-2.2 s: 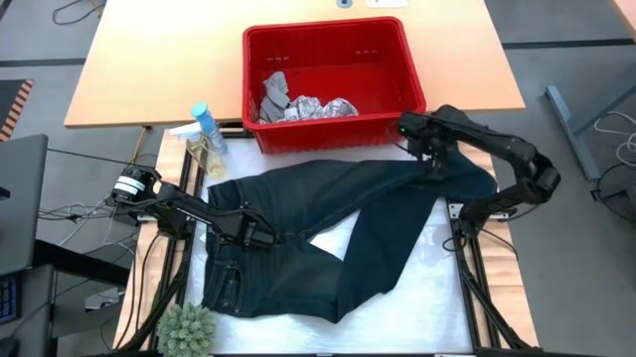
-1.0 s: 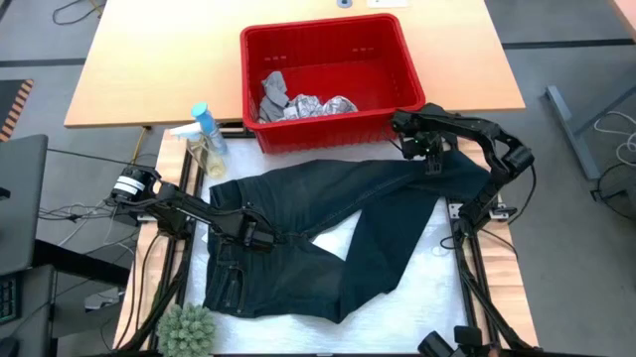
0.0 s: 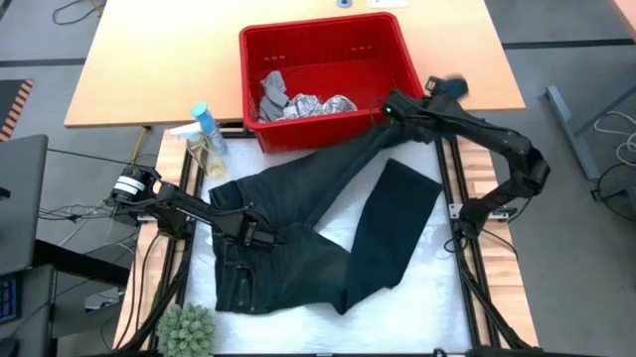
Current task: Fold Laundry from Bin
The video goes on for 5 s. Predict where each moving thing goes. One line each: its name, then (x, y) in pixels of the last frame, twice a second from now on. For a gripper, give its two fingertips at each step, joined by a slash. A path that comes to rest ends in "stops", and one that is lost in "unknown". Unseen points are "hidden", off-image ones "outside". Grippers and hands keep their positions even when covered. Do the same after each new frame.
dark blue jeans: (323, 220) (321, 229) (319, 236) (317, 238) (317, 238) (317, 239) (318, 240) (314, 239) (314, 242) (321, 251) (324, 255)
robot's left gripper: (249, 225)/(249, 225) (246, 229)/(246, 229) (237, 243)/(237, 243) (236, 241)/(236, 241) (237, 242)/(237, 242) (238, 242)/(238, 242) (238, 241)/(238, 241) (238, 242)/(238, 242) (236, 245)/(236, 245) (227, 246)/(227, 246) (226, 244)/(226, 244)
robot's right gripper: (431, 102)/(432, 102) (430, 190)/(431, 190) (425, 205)/(436, 197) (378, 222)/(393, 220) (351, 220)/(365, 217) (365, 222)/(378, 217) (379, 232)/(379, 232) (395, 200)/(396, 200) (401, 210)/(401, 209) (439, 267)/(441, 267) (444, 282)/(456, 280)

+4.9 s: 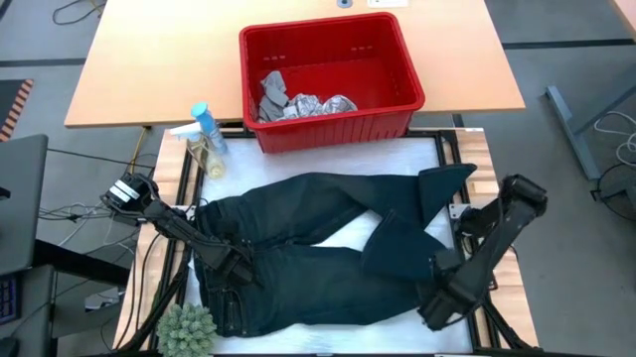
robot's left gripper: (224, 246)/(224, 246) (243, 231)/(243, 231) (268, 238)/(268, 238) (273, 240)/(273, 240) (272, 239)/(272, 239) (272, 239)/(272, 239) (271, 242)/(271, 242) (269, 244)/(269, 244) (267, 247)/(267, 247) (272, 260)/(272, 260) (258, 268)/(258, 268)
robot's right gripper: (448, 283)/(458, 281) (415, 249)/(427, 246) (411, 176)/(423, 171) (424, 181)/(436, 176) (422, 198)/(433, 194) (429, 193)/(429, 193) (435, 155)/(435, 155) (430, 126)/(432, 126) (418, 145)/(428, 144) (387, 225)/(392, 218) (395, 283)/(395, 272)

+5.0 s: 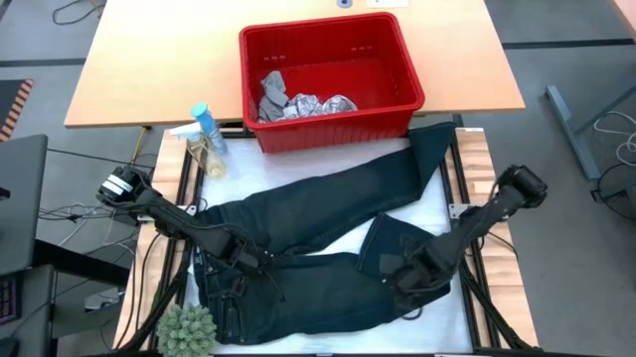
robot's left gripper: (258, 268)/(258, 268) (281, 277)/(281, 277) (255, 309)/(255, 309) (244, 302)/(244, 302) (266, 310)/(266, 310) (254, 315)/(254, 315) (268, 311)/(262, 324) (276, 324)/(271, 340) (262, 341)/(259, 355) (253, 335)/(251, 348) (255, 336)/(253, 349)
robot's right gripper: (395, 283)/(395, 272) (393, 281)/(393, 265) (402, 260)/(402, 260) (426, 241)/(426, 241) (415, 231)/(416, 230) (412, 224)/(413, 224) stops

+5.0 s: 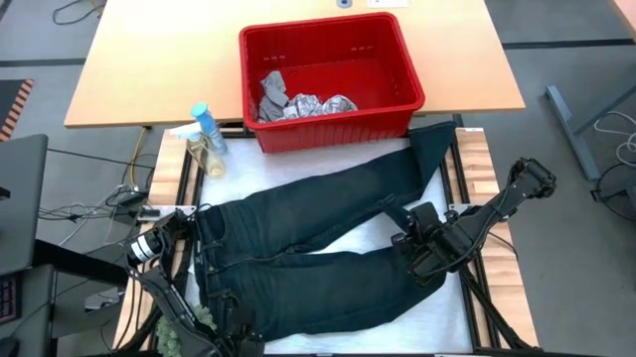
dark blue jeans: (321, 253) (321, 253) (321, 252) (318, 246) (316, 228) (322, 209) (326, 196) (327, 192) stops
robot's left gripper: (255, 336)/(253, 349) (251, 329)/(249, 341) (249, 331)/(249, 331) (248, 301)/(248, 301) (258, 281)/(258, 281) (265, 250)/(265, 250) (241, 208)/(241, 208) (224, 196)/(224, 196) (231, 190)/(231, 190) stops
robot's right gripper: (412, 223)/(413, 222) (412, 223)/(413, 222) (412, 222)/(413, 222) (400, 202)/(400, 202) (406, 139)/(406, 139) (437, 113)/(438, 113) (468, 102)/(468, 102) (456, 104)/(456, 104) (464, 88)/(465, 88) (473, 91)/(473, 91) (478, 120)/(479, 120)

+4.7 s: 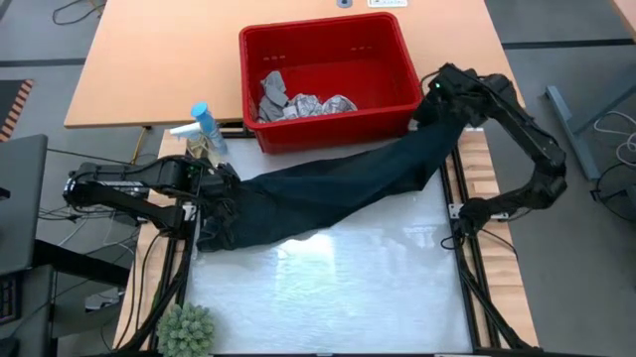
robot's left gripper: (231, 192)/(231, 192) (230, 196)/(230, 197) (234, 200)/(234, 201) (232, 197)/(232, 197) (221, 196)/(228, 207) (260, 188)/(266, 201) (269, 195)/(274, 209) (284, 192)/(287, 207) stops
robot's right gripper: (479, 102)/(479, 102) (485, 129)/(486, 129) (481, 135)/(482, 135) (473, 138)/(476, 137) (467, 141)/(470, 140) (471, 133)/(475, 132) (459, 111)/(462, 110) (406, 178)/(406, 170) (369, 218)/(362, 205) (354, 225)/(348, 213) (349, 208)/(345, 199)

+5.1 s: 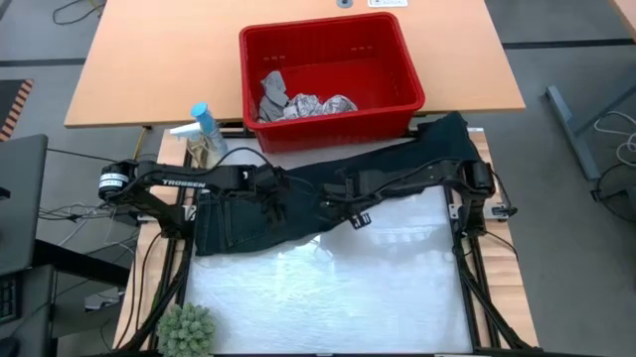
robot's left gripper: (284, 192)/(288, 206) (285, 194)/(289, 207) (285, 197)/(288, 211) stops
robot's right gripper: (346, 204)/(343, 195) (338, 191)/(336, 183) (342, 198)/(340, 190) (366, 244)/(367, 237) (325, 261)/(330, 251) (303, 255)/(309, 244) (300, 240)/(306, 229) (293, 241)/(297, 231) (297, 239)/(297, 239) (301, 265)/(301, 265) (291, 257)/(297, 247)

